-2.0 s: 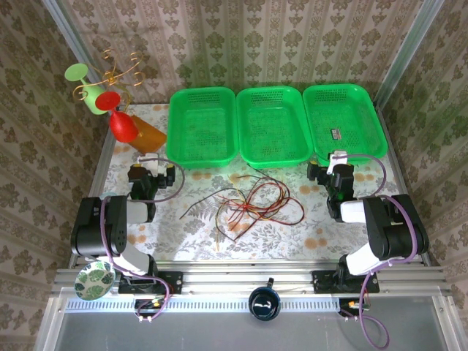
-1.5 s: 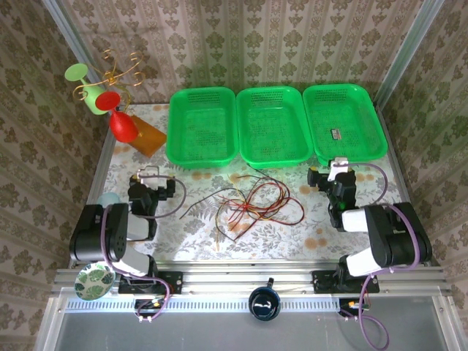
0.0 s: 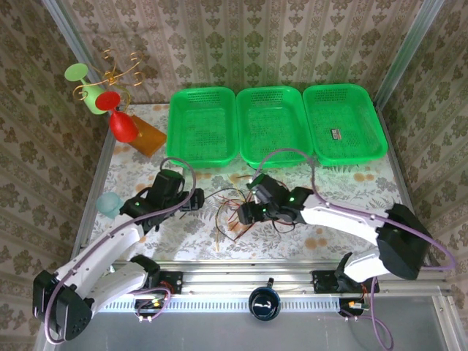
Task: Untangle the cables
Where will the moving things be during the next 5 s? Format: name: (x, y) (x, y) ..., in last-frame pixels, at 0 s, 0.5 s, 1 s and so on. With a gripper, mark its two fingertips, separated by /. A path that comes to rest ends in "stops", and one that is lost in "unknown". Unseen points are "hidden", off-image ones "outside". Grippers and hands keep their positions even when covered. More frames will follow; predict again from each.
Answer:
yellow cable: (226, 205) (226, 205) (226, 205) (226, 205) (231, 200) (236, 197) stops
robot's left gripper: (175, 195)/(198, 195) (180, 205)/(202, 203) (173, 210)/(192, 205) (169, 214)/(187, 208) (170, 189)/(186, 186) (183, 188)/(201, 187) (205, 186)/(220, 185) (217, 184)/(227, 182) (224, 180)/(224, 180) stops
robot's right gripper: (242, 215)/(258, 210) (222, 234)/(230, 228) (220, 237)/(226, 233) (224, 236)/(224, 236) (221, 205)/(221, 205) (226, 188)/(226, 188) (225, 194)/(225, 194) (226, 195)/(226, 195) (230, 202)/(238, 188) (248, 220)/(252, 198) (237, 212)/(238, 199)

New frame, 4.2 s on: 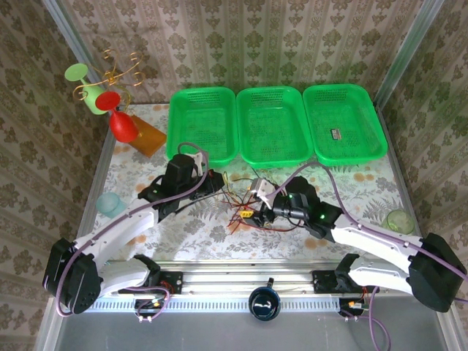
yellow cable: (238, 197) (238, 197) (234, 195) (222, 189) (227, 190) (228, 191) (228, 191) (225, 190) (225, 190) (225, 189) (217, 178)
black cable: (246, 192) (245, 191) (240, 189) (223, 184) (228, 184) (231, 184) (232, 183) (232, 183) (232, 183) (234, 178) (237, 168)
robot's left gripper: (224, 179)/(224, 179) (224, 177)/(224, 177) (219, 176)/(220, 176) (196, 156)/(196, 156) (207, 160)/(207, 160) (214, 160)/(214, 160) (214, 158)/(218, 157) (198, 160)/(209, 158) (218, 169)/(223, 168) (217, 168)/(217, 168) (201, 151)/(201, 151)
robot's right gripper: (241, 211)/(249, 190) (245, 223)/(247, 201) (237, 205)/(238, 205) (245, 214)/(246, 200) (242, 191)/(253, 168) (223, 188)/(232, 177) (214, 175)/(214, 175) (218, 172)/(218, 172) (219, 172)/(220, 172) (225, 170)/(225, 169) (237, 156)/(237, 156)

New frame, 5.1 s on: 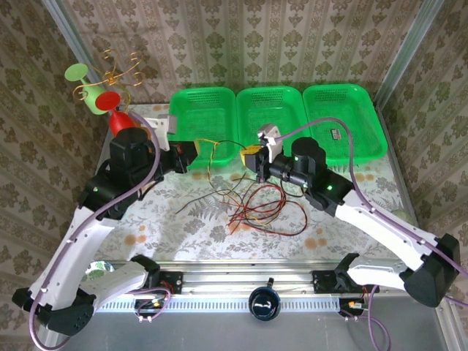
yellow cable: (215, 175) (200, 152) (192, 138) (180, 141) (163, 147) (155, 150) (186, 136) (234, 111) (266, 80) (281, 111) (271, 133)
black cable: (238, 165) (225, 146) (254, 129) (297, 133) (347, 146) (388, 154) (387, 139) (366, 124) (362, 116) (371, 101) (356, 100)
robot's left gripper: (197, 144)/(197, 144) (168, 133)/(168, 133) (134, 133)/(135, 133) (126, 148)/(126, 148) (128, 155)/(128, 155) (133, 158)/(133, 158) (160, 123)/(161, 123) (208, 63)/(208, 63) (243, 9)/(243, 9) (269, 78)/(269, 78) (265, 138)/(270, 139)
robot's right gripper: (242, 152)/(242, 151) (275, 133)/(276, 132) (332, 116)/(333, 116) (395, 118)/(396, 119) (422, 130)/(422, 130) (415, 137)/(415, 137) (412, 128)/(413, 128) (409, 105)/(410, 105) (406, 96)/(407, 96) (413, 81)/(414, 81) (407, 75)/(408, 75)

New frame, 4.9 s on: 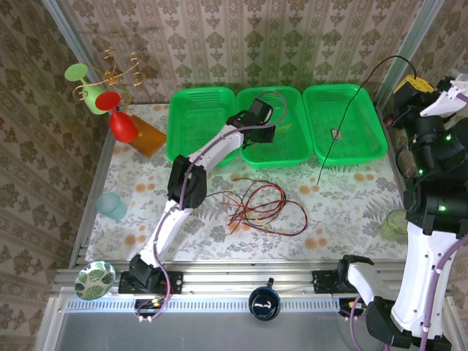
black cable: (354, 102) (362, 88) (366, 80) (366, 81) (353, 107) (338, 129) stops
robot's left gripper: (268, 136)/(268, 136) (260, 128)/(278, 131) (251, 120)/(271, 124) (236, 141)/(257, 145) (232, 152)/(253, 157) (243, 167)/(264, 172) (240, 167)/(261, 172) (227, 167)/(249, 172) (211, 188)/(232, 192) (202, 202)/(222, 204) (198, 205)/(217, 205)
robot's right gripper: (408, 77)/(409, 77) (415, 55)/(415, 55) (410, 45)/(411, 45) (400, 56)/(401, 56) (359, 115)/(360, 115) (336, 135)/(337, 135) (326, 139)/(338, 143) (335, 126)/(352, 131) (298, 179)/(312, 181) (267, 204)/(277, 207) (253, 207)/(259, 212)

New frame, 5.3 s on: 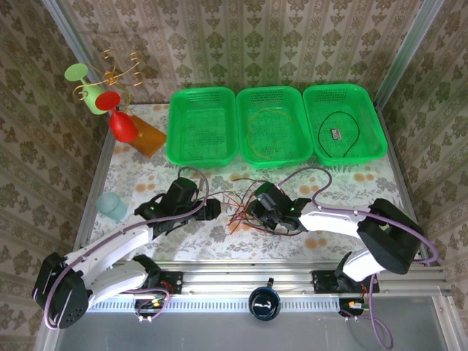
robot's left gripper: (198, 206)/(217, 206) (197, 204)/(216, 204) (195, 203)/(214, 202) (199, 197)/(216, 197) (208, 192)/(225, 192) (227, 198)/(240, 200) (240, 195)/(248, 196) (247, 196)/(247, 196) (246, 195)/(246, 195) (240, 187)/(241, 187) (240, 162)/(240, 162)
robot's right gripper: (249, 211)/(254, 215) (245, 213)/(248, 216) (245, 213)/(247, 215) (246, 210)/(246, 210) (252, 203)/(252, 203) (258, 191)/(259, 191) (258, 187)/(259, 187) (258, 185)/(259, 187) (264, 177)/(278, 179) (276, 169)/(292, 157) (276, 178)/(288, 160)

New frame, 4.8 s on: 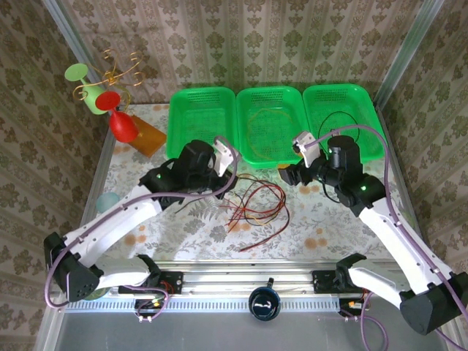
robot's left gripper: (237, 178)/(237, 178) (246, 158)/(246, 158) (247, 152)/(247, 152) (247, 153)/(248, 153) (246, 152)/(246, 152) (248, 140)/(248, 140) (253, 138)/(254, 138) (255, 138)/(255, 138) (261, 156)/(262, 157) (264, 153)/(264, 153) (265, 154)/(265, 154)
robot's right gripper: (279, 165)/(294, 151) (263, 185)/(273, 165) (246, 183)/(255, 163) (241, 168)/(251, 150) (239, 155)/(249, 141) (244, 154)/(256, 140) (256, 168)/(267, 154) (272, 156)/(279, 149) (281, 140)/(288, 132) (278, 154)/(288, 135) (269, 150)/(275, 136)

